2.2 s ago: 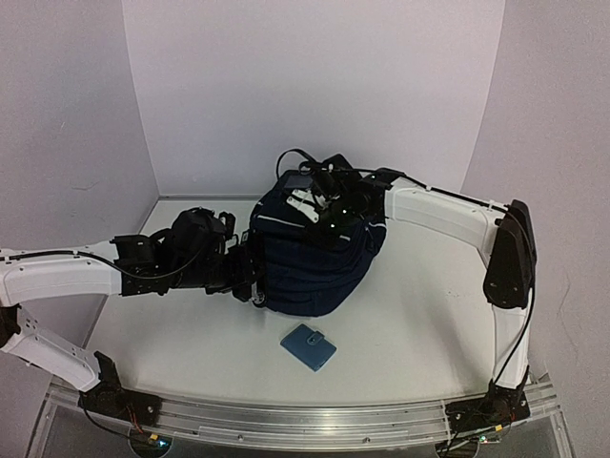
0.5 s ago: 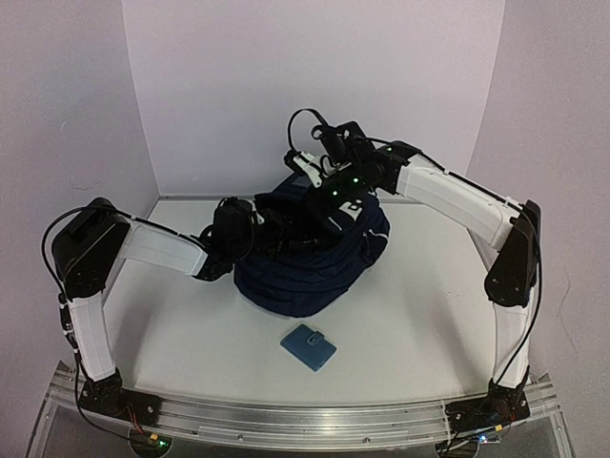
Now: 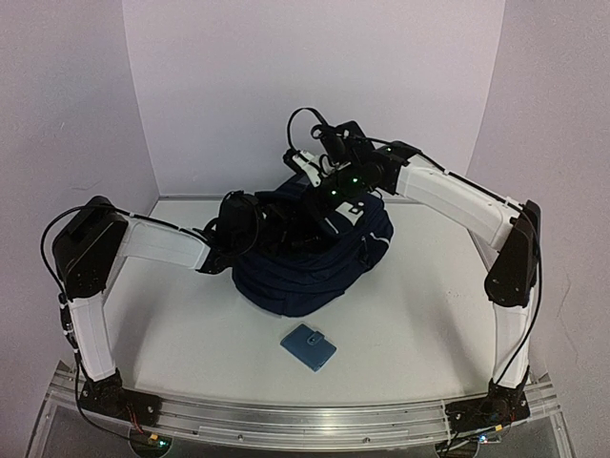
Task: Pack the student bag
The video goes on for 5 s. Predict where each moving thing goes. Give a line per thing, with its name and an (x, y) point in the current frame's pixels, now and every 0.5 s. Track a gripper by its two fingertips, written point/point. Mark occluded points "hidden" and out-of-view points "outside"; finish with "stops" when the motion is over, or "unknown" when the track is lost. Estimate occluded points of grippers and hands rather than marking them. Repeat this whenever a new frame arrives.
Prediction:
small glossy black item: (309, 240) (299, 247) (297, 250) (297, 250) hidden hidden hidden hidden hidden hidden hidden
robot's left gripper: (298, 231)/(305, 211) (286, 241)/(295, 221) (283, 243)/(292, 225) (283, 243)/(287, 233) (289, 227)/(292, 217) (279, 236)/(288, 212) (273, 245)/(287, 221) (278, 250)/(290, 235) (292, 230)/(296, 224) (275, 242)/(296, 225) (228, 231)/(256, 217)
robot's right gripper: (300, 207)/(300, 207) (294, 212)/(294, 211) (294, 212)/(295, 212) (294, 213)/(294, 212) (293, 217)/(293, 216) (293, 212)/(294, 211) (294, 211)/(294, 211) (294, 211)/(295, 211) (298, 211)/(298, 210) (313, 209)/(314, 209) (343, 214)/(347, 210)

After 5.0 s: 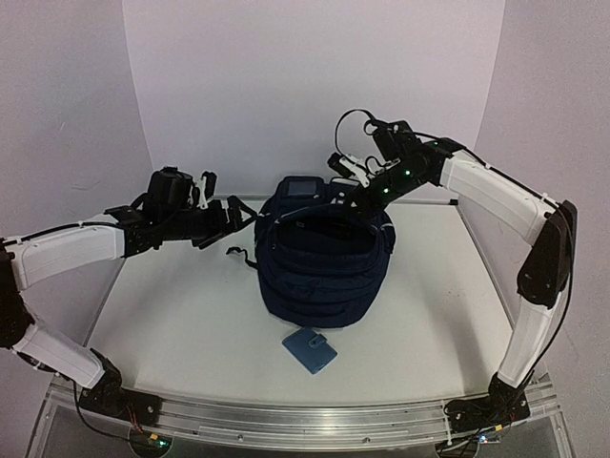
robot's left gripper: (228, 231)/(256, 217) (247, 212)/(266, 217) (252, 221)/(262, 231) (262, 232)/(267, 243) (266, 239)/(267, 243) (266, 242)/(266, 242) (260, 239)/(266, 249) (267, 237)/(270, 241) (264, 239)/(265, 240) (266, 254)/(267, 255) (280, 265)/(281, 267)
robot's right gripper: (343, 214)/(347, 210) (330, 233)/(340, 219) (313, 253)/(319, 247) (314, 253)/(319, 248) stops

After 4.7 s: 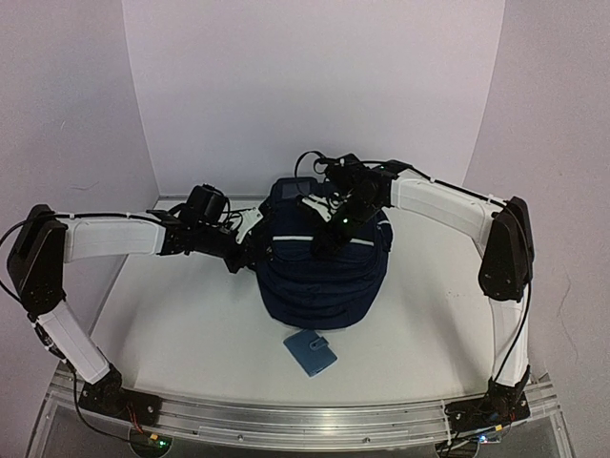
navy blue backpack: (321, 253) (319, 252) (319, 252) (318, 252) (316, 252) (315, 251) (315, 250) (315, 250) (315, 250) (314, 246) (314, 243)
robot's left gripper: (267, 257)/(267, 258) (280, 265)/(281, 267) (280, 265)/(281, 266) (283, 270)/(284, 271) (305, 273)/(306, 274) (337, 270)/(343, 274) (325, 248)/(343, 260) (279, 233)/(301, 239) stops
robot's right gripper: (316, 252)/(317, 251) (316, 252)/(321, 250) (366, 221)/(383, 222) (365, 249)/(372, 252) (359, 250)/(361, 252) (359, 248)/(361, 249) (365, 234)/(375, 236) (340, 270)/(349, 262) (341, 277)/(351, 268) (344, 272)/(352, 264) (350, 259)/(350, 259)

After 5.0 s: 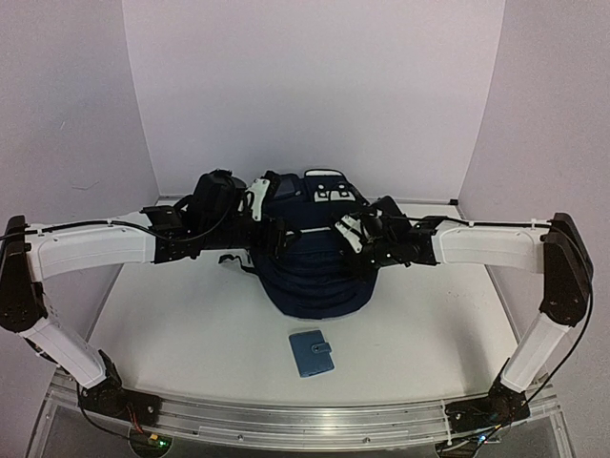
robot's left gripper: (278, 231)/(300, 236) (279, 234)/(299, 248) (281, 229)/(301, 244) (281, 234)/(299, 252) (293, 246)/(302, 269) (298, 239)/(308, 263) (298, 239)/(307, 262) (297, 234)/(307, 258) (296, 239)/(304, 264) (303, 236)/(310, 261) (303, 234)/(311, 259)
robot's right gripper: (350, 260)/(350, 260) (345, 253)/(347, 251) (345, 261)/(352, 254) (350, 254)/(350, 254) (343, 251)/(343, 251) (350, 252)/(356, 247) (345, 260)/(353, 252) (346, 263)/(357, 254) (353, 256)/(353, 256) (346, 256)/(352, 250) (349, 255)/(355, 249)

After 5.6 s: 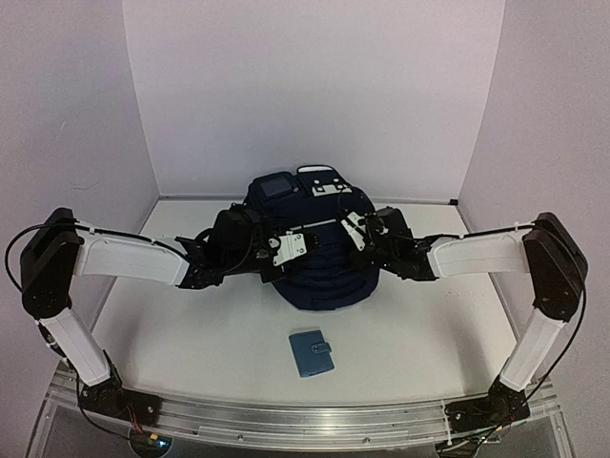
navy blue backpack: (311, 237) (311, 237) (311, 237) (309, 241) (307, 244) (305, 245) (302, 248) (297, 249) (289, 252) stops
robot's left gripper: (300, 239)/(306, 265) (316, 237)/(319, 259) (320, 239)/(320, 241) (310, 244)/(310, 246) (289, 236)/(291, 245) (312, 232)/(316, 253) (324, 250)/(324, 254) (315, 255)/(315, 257) (294, 258)/(294, 260) (243, 229)/(265, 252) (226, 268)/(258, 269)
robot's right gripper: (356, 245)/(358, 244) (354, 241)/(355, 241) (358, 244)/(358, 244) (367, 248)/(368, 248) (361, 249)/(362, 249) (348, 260)/(348, 260) (344, 262)/(344, 262) (352, 249)/(352, 249) (342, 236)/(359, 229) (330, 186)/(352, 187) (326, 191)/(344, 198)

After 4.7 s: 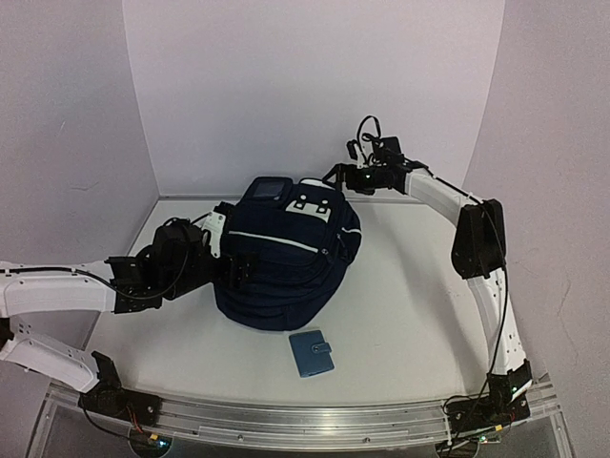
navy blue backpack: (287, 253) (286, 250) (281, 239) (290, 236) (290, 236) (290, 236) (290, 236) (289, 236) (284, 252) (278, 258) (272, 259)
robot's left gripper: (228, 246)/(257, 257) (233, 271)/(263, 263) (215, 230)/(237, 214) (216, 218)/(243, 203) (223, 238)/(254, 230) (242, 245)/(276, 241) (209, 200)/(240, 183) (227, 221)/(244, 209) (230, 224)/(232, 223) (237, 195)/(265, 184) (286, 243)/(315, 243)
robot's right gripper: (326, 181)/(348, 186) (331, 198)/(343, 206) (351, 230)/(363, 239) (359, 238)/(373, 246) (372, 233)/(390, 238) (355, 236)/(370, 243) (358, 228)/(374, 238) (352, 229)/(364, 240) (354, 253)/(358, 255) (352, 268)/(355, 270) (332, 262)/(334, 264)

